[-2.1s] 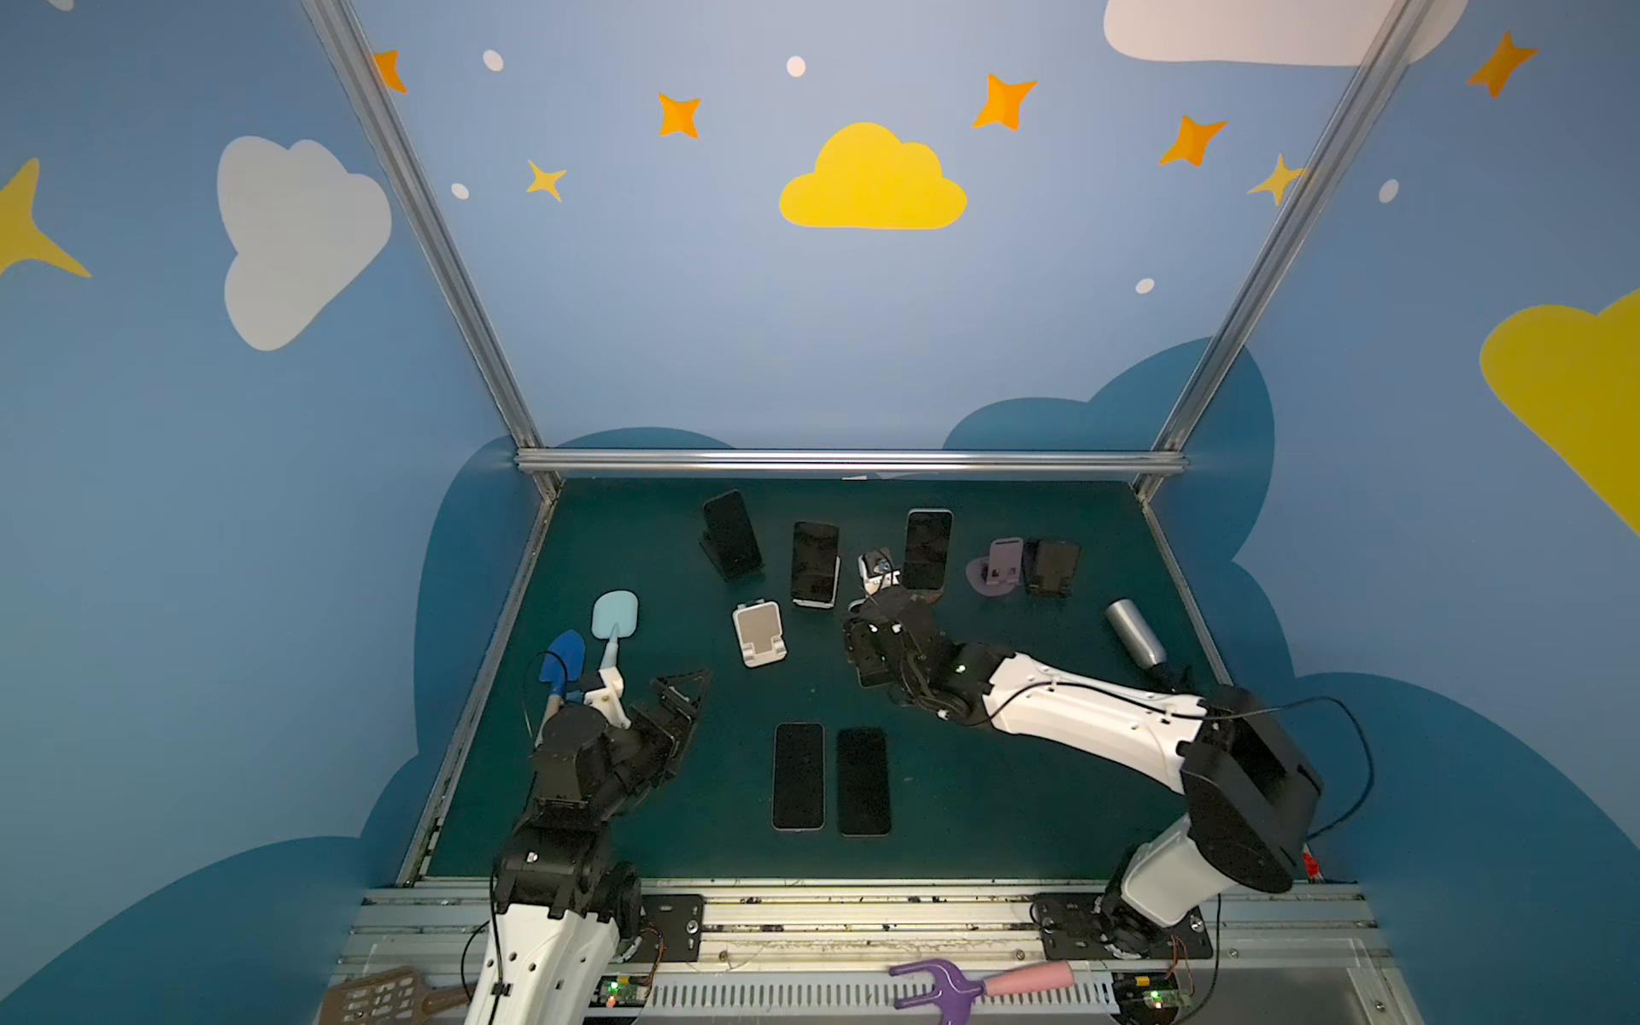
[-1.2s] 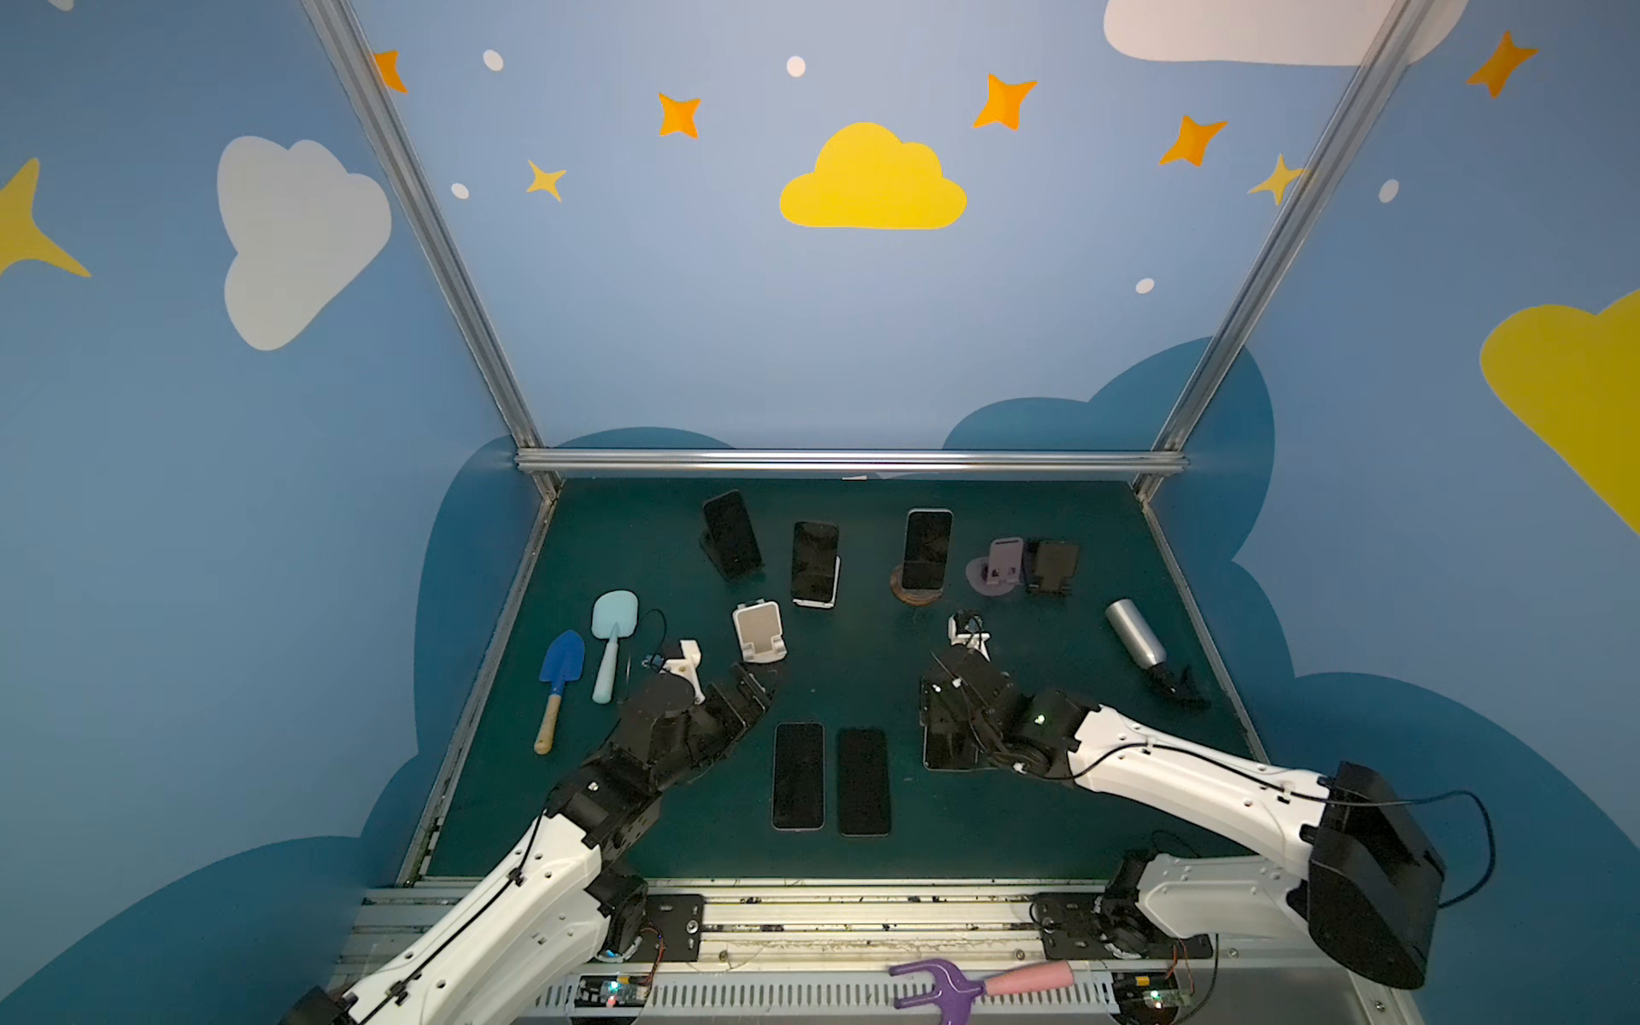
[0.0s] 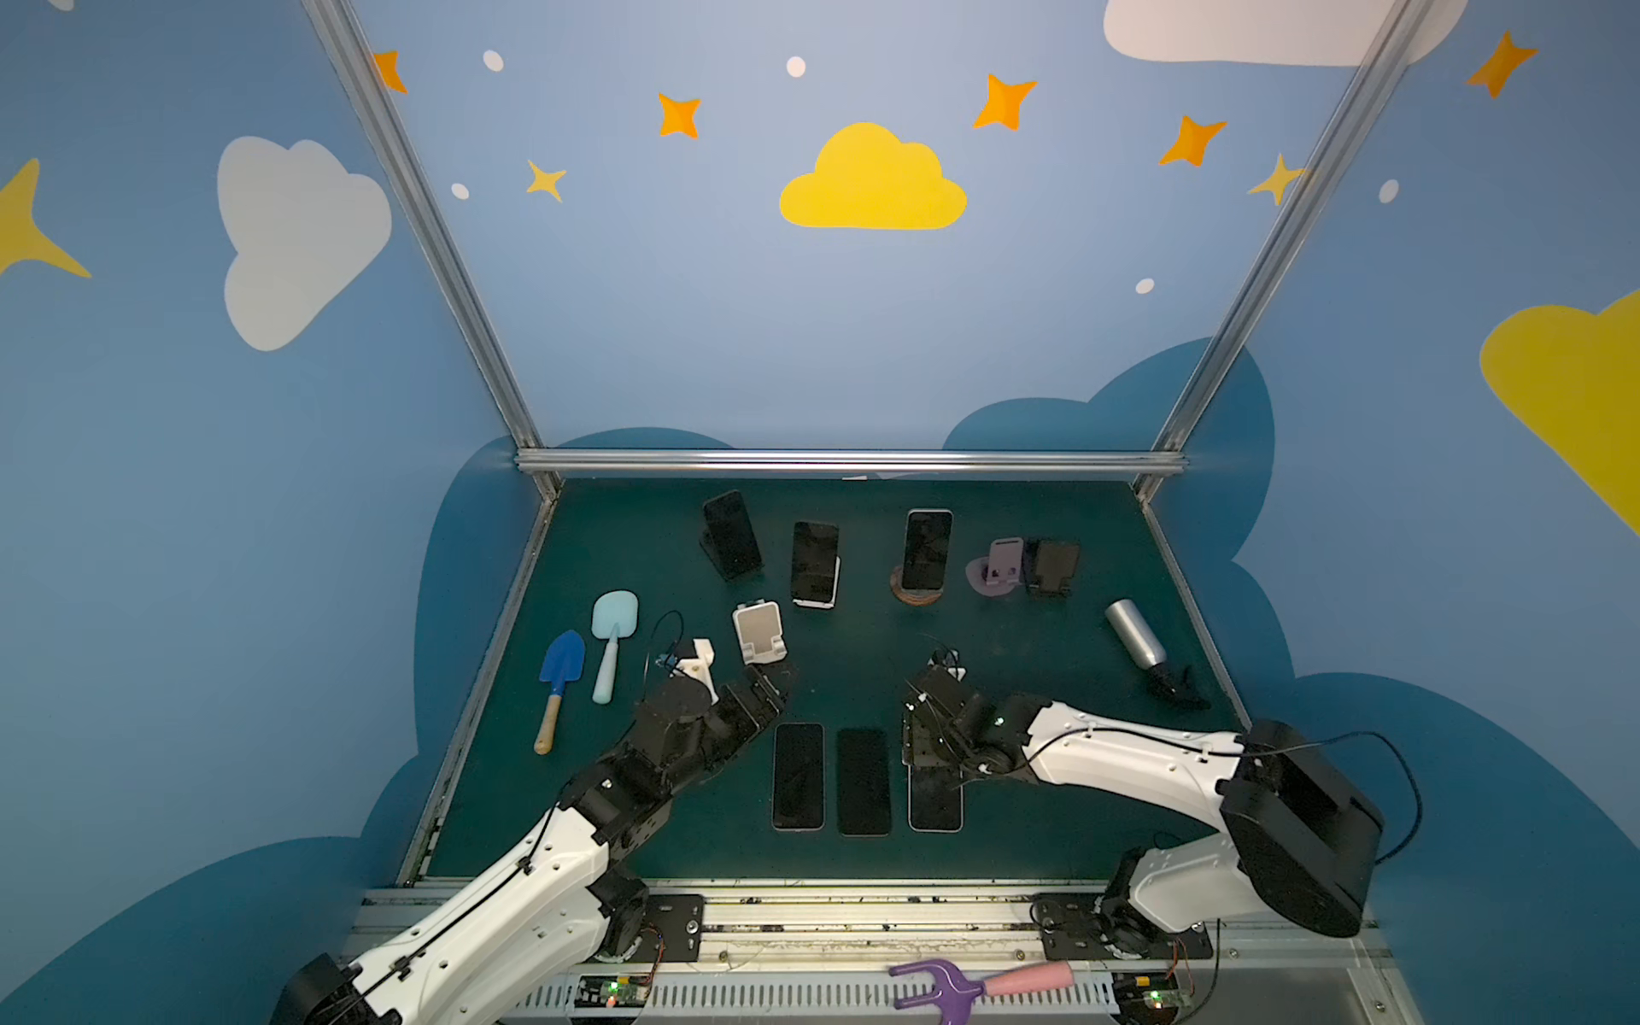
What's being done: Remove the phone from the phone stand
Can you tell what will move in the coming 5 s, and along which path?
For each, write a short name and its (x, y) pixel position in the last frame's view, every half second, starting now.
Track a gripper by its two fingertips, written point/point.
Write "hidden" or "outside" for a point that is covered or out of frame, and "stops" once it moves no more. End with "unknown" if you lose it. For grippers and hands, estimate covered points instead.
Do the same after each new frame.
left gripper: (761, 669)/(787, 689) (758, 671)/(784, 692) (743, 681)/(768, 703) (728, 689)/(753, 712) (718, 694)/(744, 716) stops

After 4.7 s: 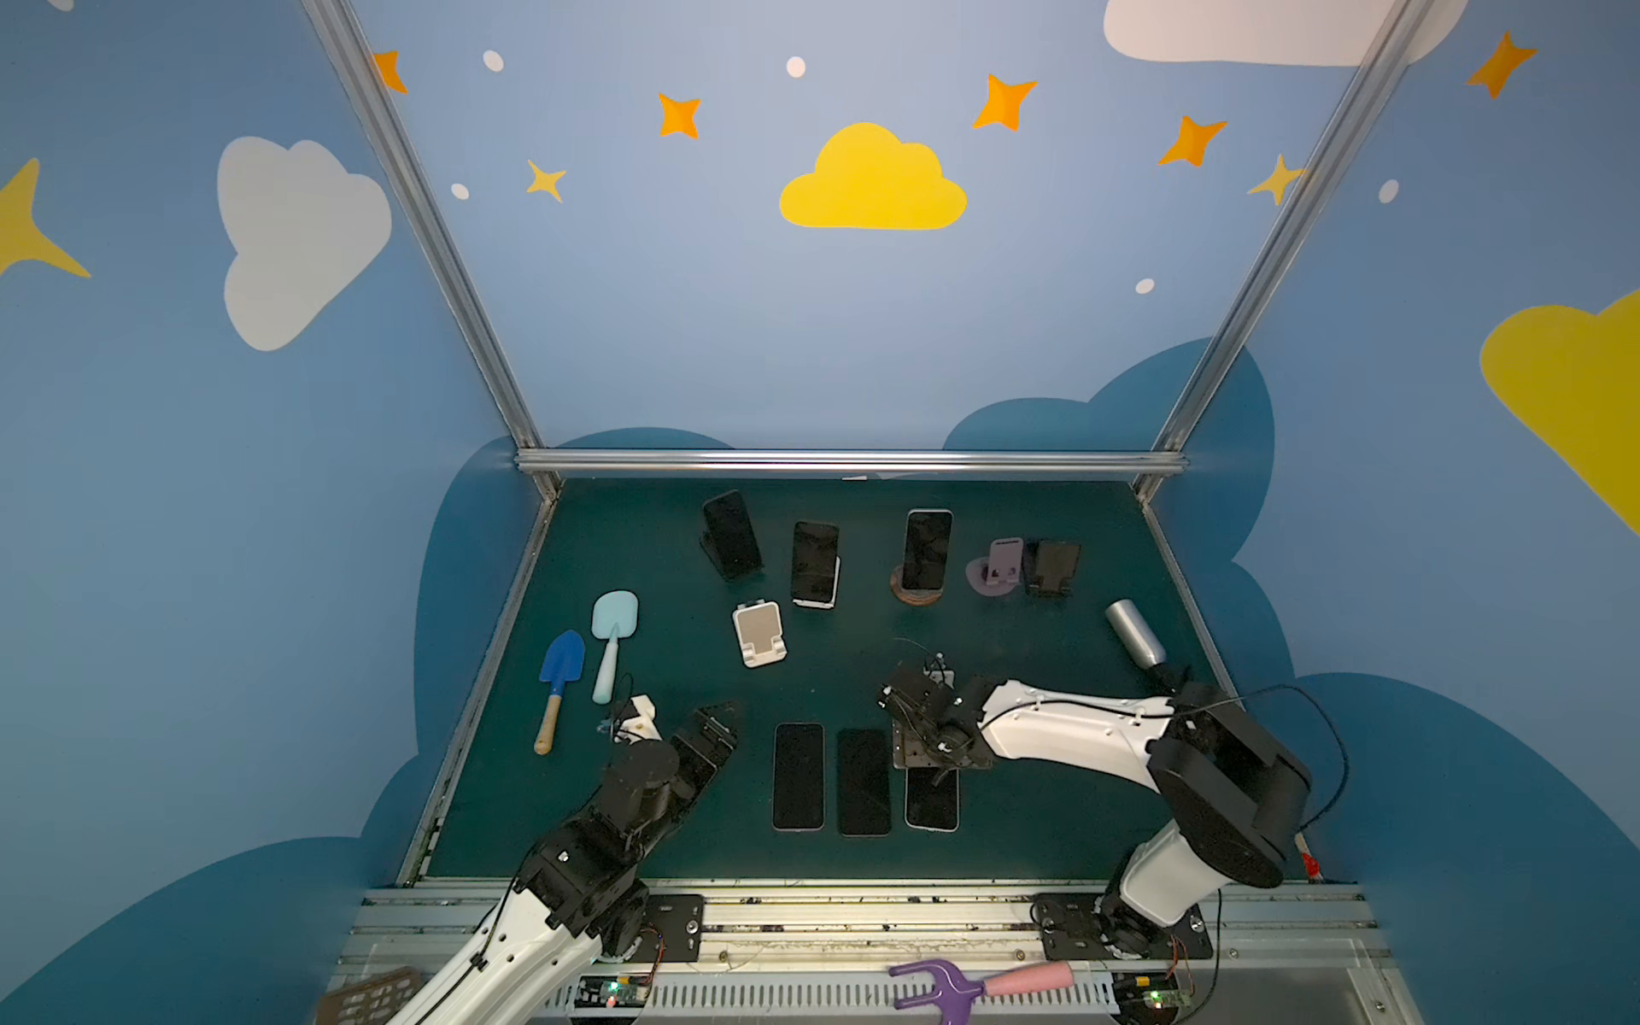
left gripper: (712, 702)/(741, 723) (715, 689)/(741, 710) (710, 682)/(738, 702) (686, 697)/(714, 715) (673, 702)/(702, 720) (673, 702)/(701, 720) (675, 701)/(704, 719) (683, 696)/(711, 714) stops
right gripper: (897, 758)/(966, 758) (907, 753)/(971, 753) (899, 723)/(963, 723) (799, 693)/(852, 684) (740, 668)/(789, 658) (730, 661)/(780, 651) (732, 655)/(783, 644) (740, 640)/(789, 624) (737, 637)/(787, 621) (745, 641)/(786, 624) (762, 650)/(798, 634)

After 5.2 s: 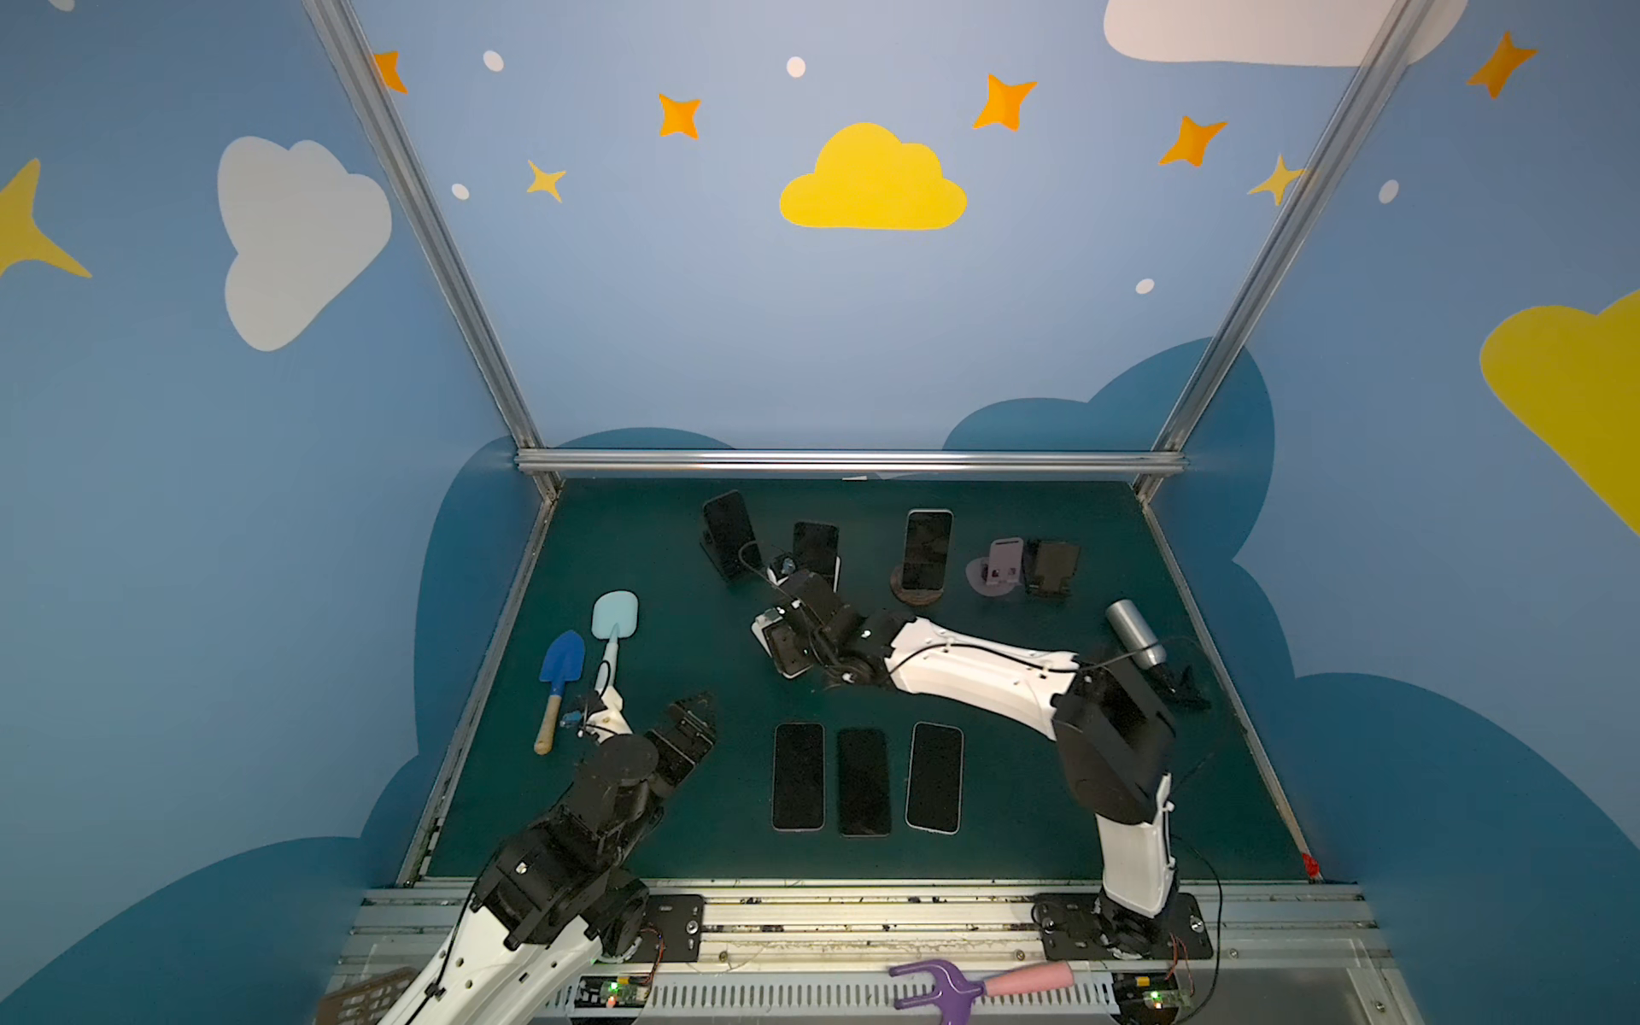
white phone stand: (782, 643) (938, 666) (1028, 656) (1033, 643) (1035, 646) (1035, 646) hidden hidden (1035, 646) stops
left gripper: (689, 694)/(717, 712) (694, 687)/(723, 707) (712, 676)/(741, 697) (707, 674)/(735, 694) (705, 676)/(733, 697) (697, 681)/(726, 702) (695, 659)/(723, 680) (692, 635)/(720, 656) (681, 626)/(709, 641) stops
right gripper: (771, 656)/(807, 641) (925, 671)/(963, 661) (1010, 653)/(1048, 651) (1017, 633)/(1053, 633) (1012, 618)/(1061, 620) (993, 603)/(1046, 606) (941, 592)/(996, 595) (887, 582)/(943, 584) (886, 543)/(944, 546) (895, 530)/(950, 535) (893, 532)/(951, 537)

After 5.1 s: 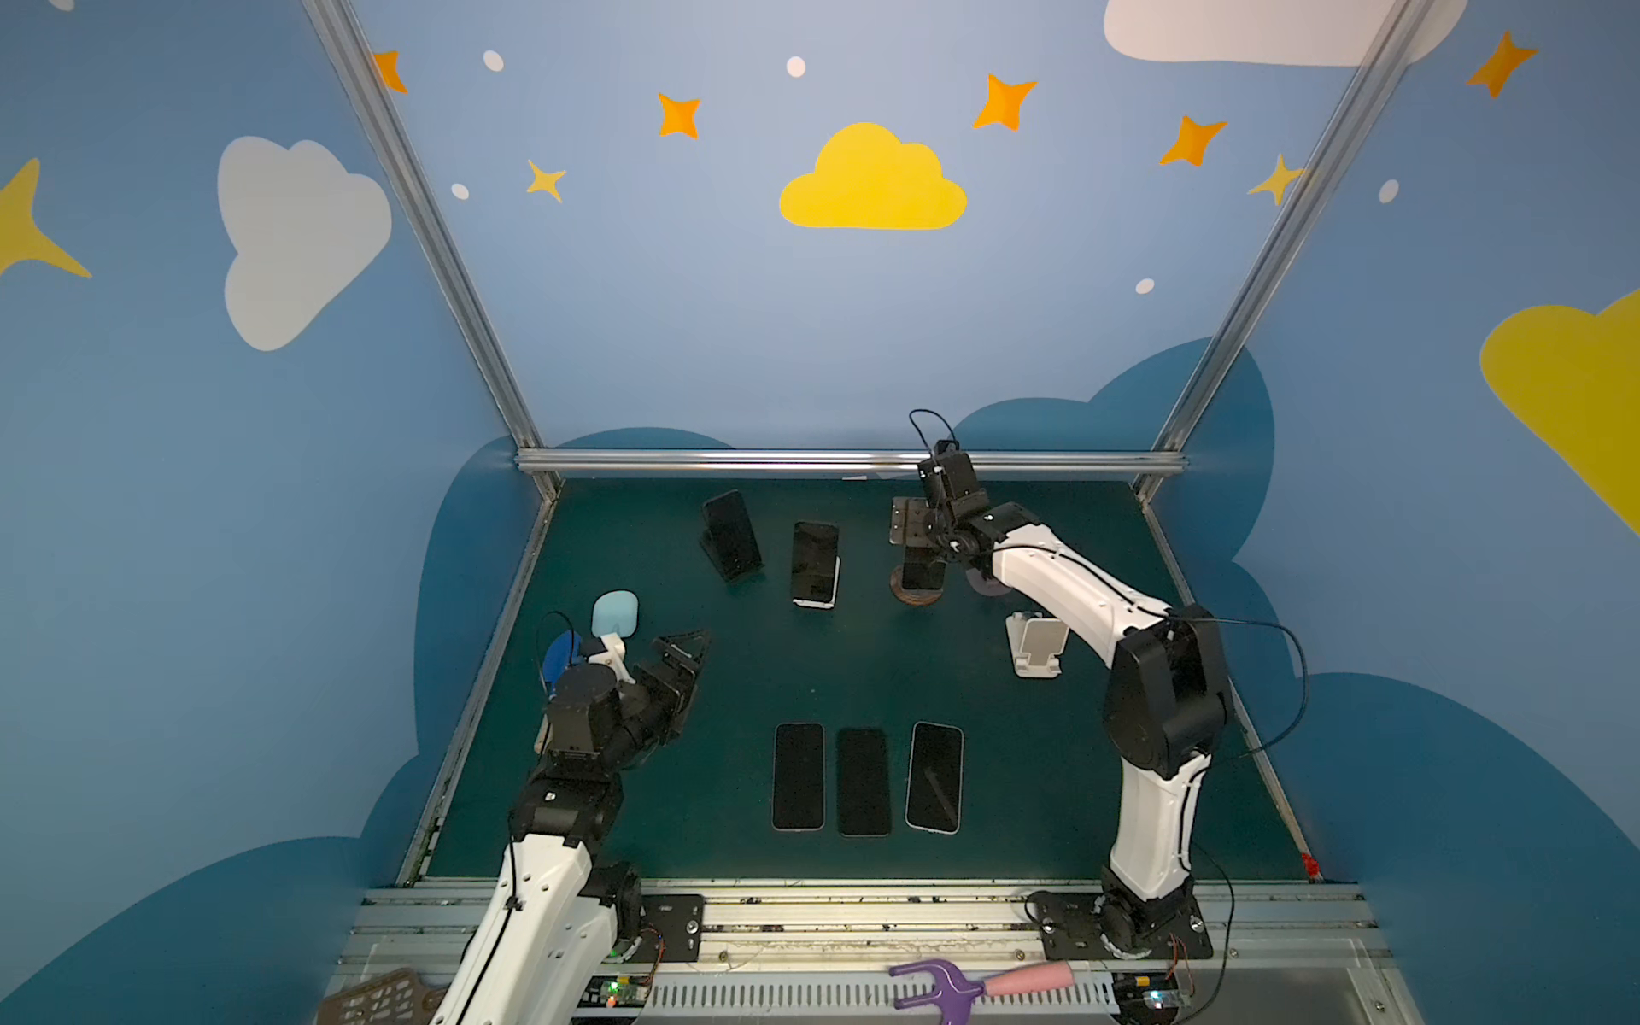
black phone: (925, 548) (925, 548) (925, 548) (925, 548) (926, 549) (927, 550) (925, 548) (922, 555) (941, 580) (988, 634) (1020, 700)
right gripper: (892, 533)/(951, 538) (894, 538)/(951, 543) (897, 551)/(951, 553) (899, 548)/(951, 551) (900, 549)/(952, 552) (901, 550)/(953, 553) (900, 548)/(951, 551) (896, 553)/(948, 554) (914, 576)/(967, 576) (960, 628)/(1014, 628) (991, 687)/(1046, 687)

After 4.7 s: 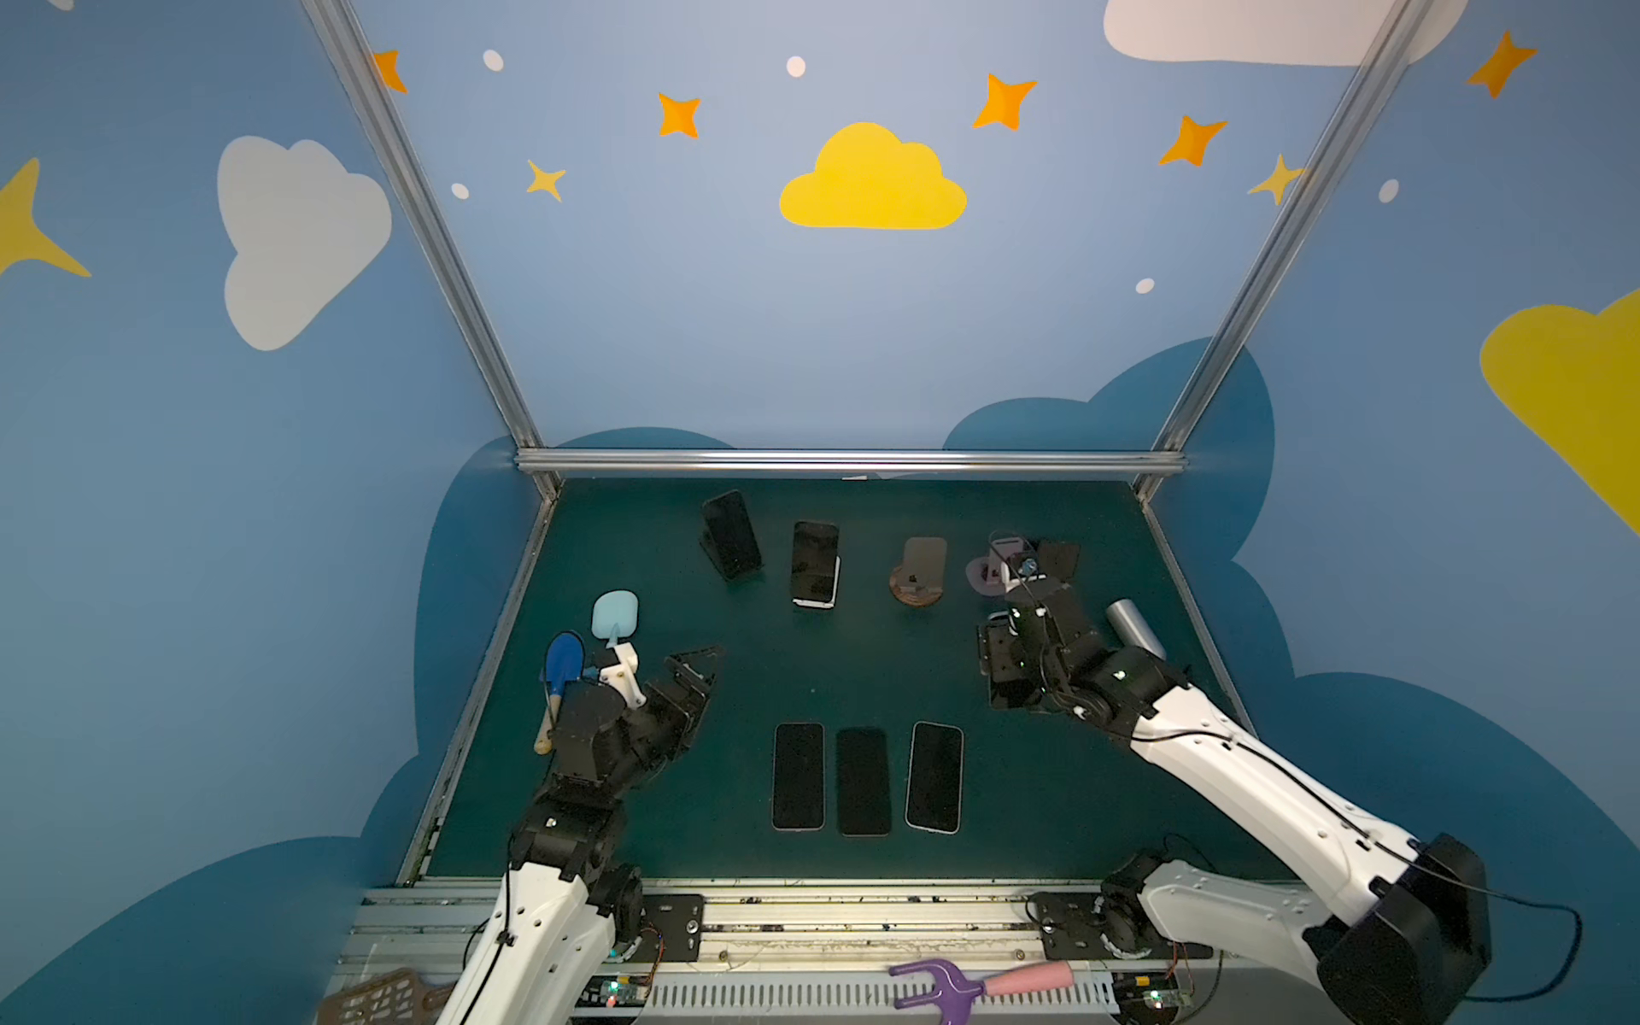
black phone: (1010, 661) (1028, 725) (1015, 764) (1007, 784) (1001, 786) (997, 787) stops
right gripper: (981, 653)/(1035, 653) (997, 710)/(1053, 710) (984, 741)/(1043, 743) (976, 753)/(1035, 756) (971, 755)/(1030, 757) (966, 756)/(1025, 758) (966, 756)/(1026, 758) (963, 756)/(1028, 759) (959, 750)/(1028, 756) (949, 709)/(1014, 714) (939, 668)/(1000, 673)

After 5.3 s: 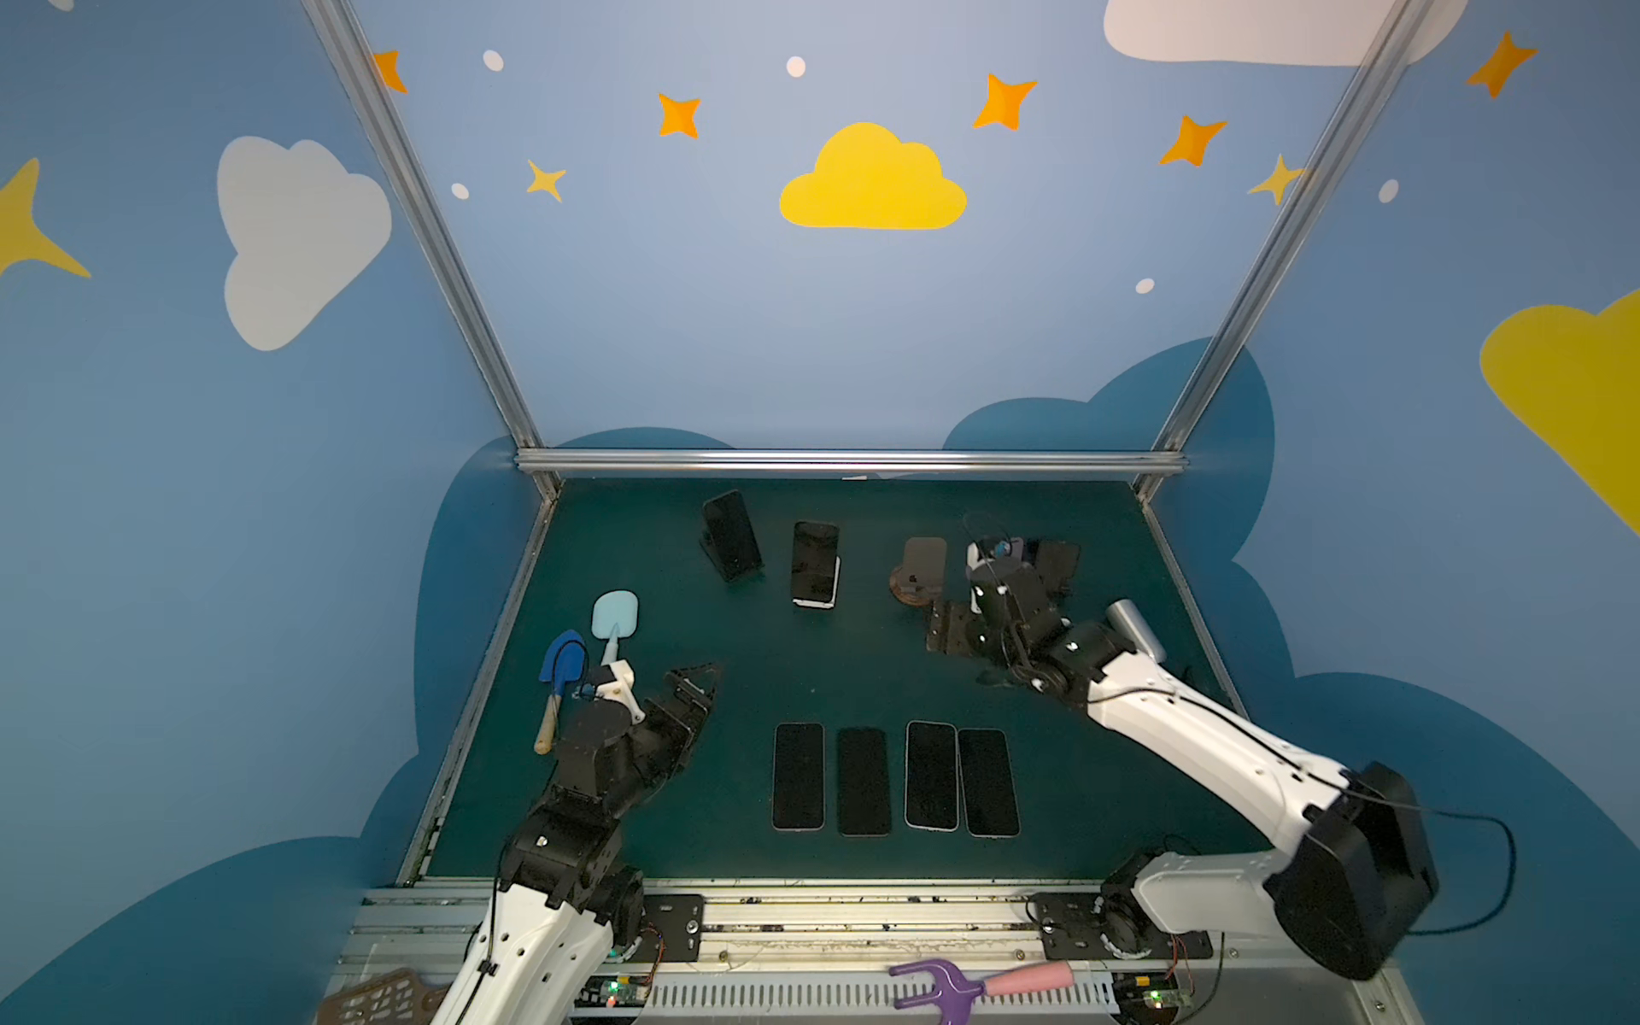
left gripper: (692, 664)/(723, 671) (684, 664)/(712, 676) (692, 661)/(720, 676) (701, 652)/(729, 668) (709, 646)/(737, 661) (710, 645)/(738, 659) (710, 643)/(738, 656) (723, 637)/(751, 652) (744, 642)/(770, 657) stops
right gripper: (933, 643)/(992, 648) (884, 569)/(938, 569) (897, 574)/(940, 574) (910, 562)/(946, 562) (918, 549)/(951, 549) (904, 545)/(945, 546) (887, 543)/(938, 546) (998, 622)/(1045, 631) (1018, 646)/(1062, 657) (1018, 640)/(1058, 647) (1022, 630)/(1058, 635)

